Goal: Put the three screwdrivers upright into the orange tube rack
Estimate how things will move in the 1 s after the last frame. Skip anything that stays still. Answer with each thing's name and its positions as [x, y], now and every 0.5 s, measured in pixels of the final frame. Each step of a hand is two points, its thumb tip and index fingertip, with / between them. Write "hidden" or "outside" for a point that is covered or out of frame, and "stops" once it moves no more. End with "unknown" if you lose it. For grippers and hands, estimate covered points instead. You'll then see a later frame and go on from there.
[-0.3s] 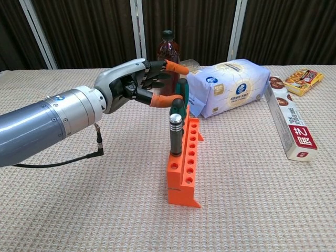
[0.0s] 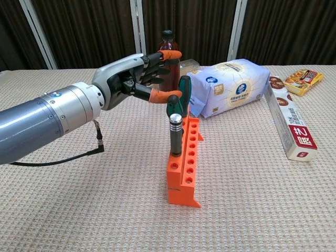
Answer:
robot hand with orange fingertips: [181, 94]/[181, 55] [170, 66]/[169, 24] [94, 36]/[109, 15]

